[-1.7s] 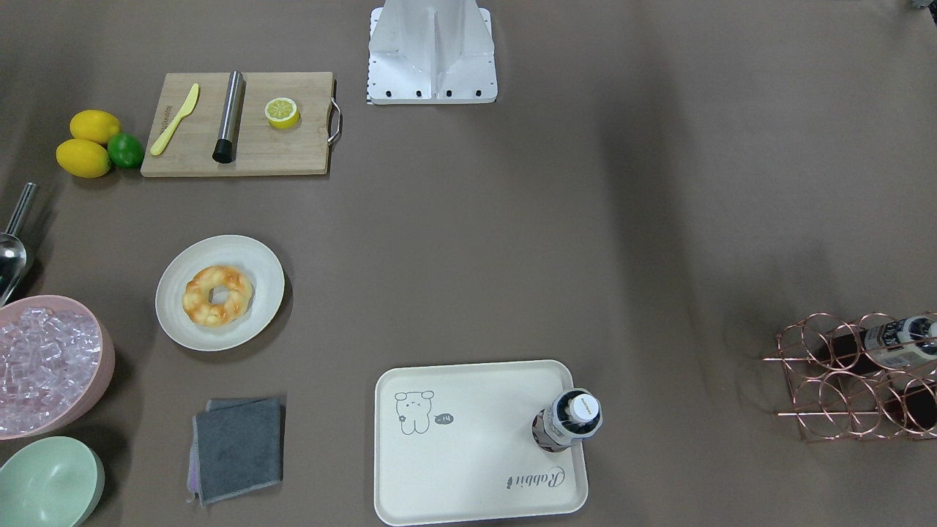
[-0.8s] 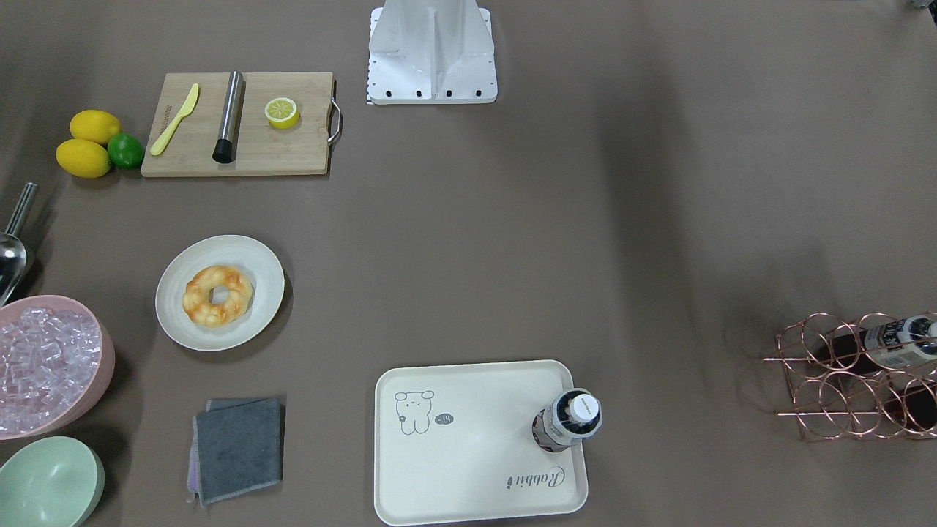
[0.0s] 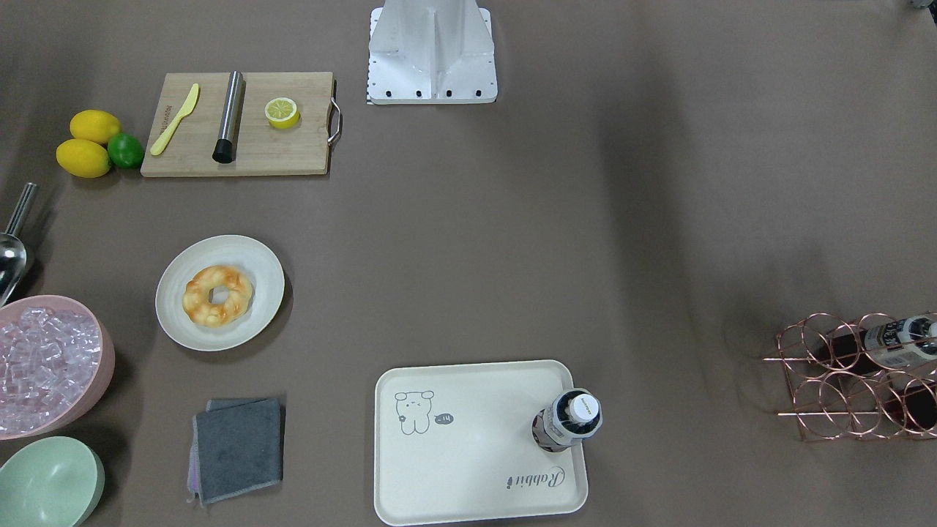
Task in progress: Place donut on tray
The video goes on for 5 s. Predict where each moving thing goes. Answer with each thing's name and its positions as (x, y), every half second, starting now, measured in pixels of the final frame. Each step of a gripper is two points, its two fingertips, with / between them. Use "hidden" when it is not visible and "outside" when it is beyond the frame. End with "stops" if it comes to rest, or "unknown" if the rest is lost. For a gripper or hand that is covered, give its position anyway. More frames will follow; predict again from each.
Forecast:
gripper: outside outside outside outside outside outside outside (22, 240)/(23, 236) (62, 248)/(64, 244) (139, 264)/(140, 259) (186, 272)/(188, 267)

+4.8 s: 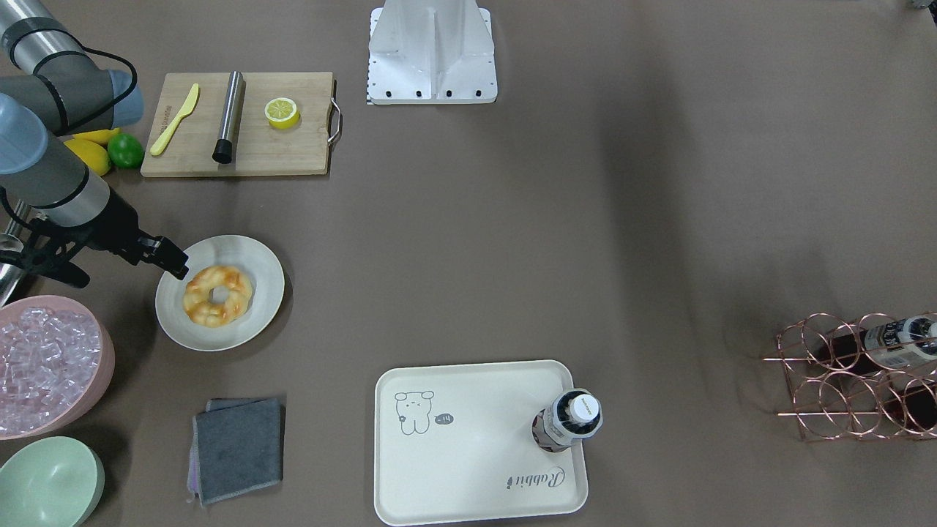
white plate with donut: (220, 293) (220, 293) (224, 294) (254, 306) (284, 319) (324, 340) (376, 371) (427, 403) (453, 421) (457, 428) (458, 431)
gripper: (184, 274)/(186, 268) (189, 269)/(191, 265) (196, 266)/(197, 264) (217, 278)/(218, 275) (238, 290)/(239, 287) (275, 309)/(277, 306) (332, 338)/(333, 334) (389, 367)/(389, 363) (420, 383)/(420, 379) (427, 387)/(427, 383) (416, 380)/(416, 375)

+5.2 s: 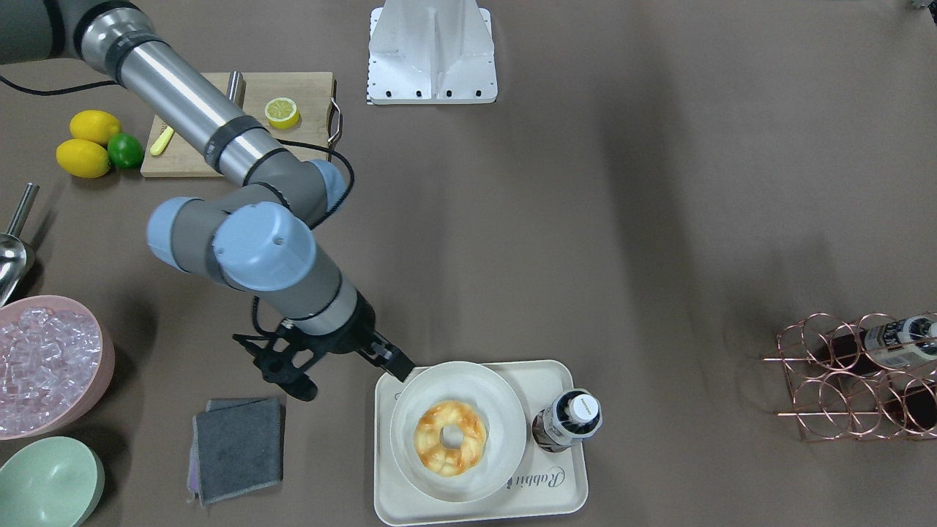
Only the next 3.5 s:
gripper: (408, 375)/(408, 369) (256, 312)/(257, 306) (104, 249)/(105, 244) outside outside outside outside outside

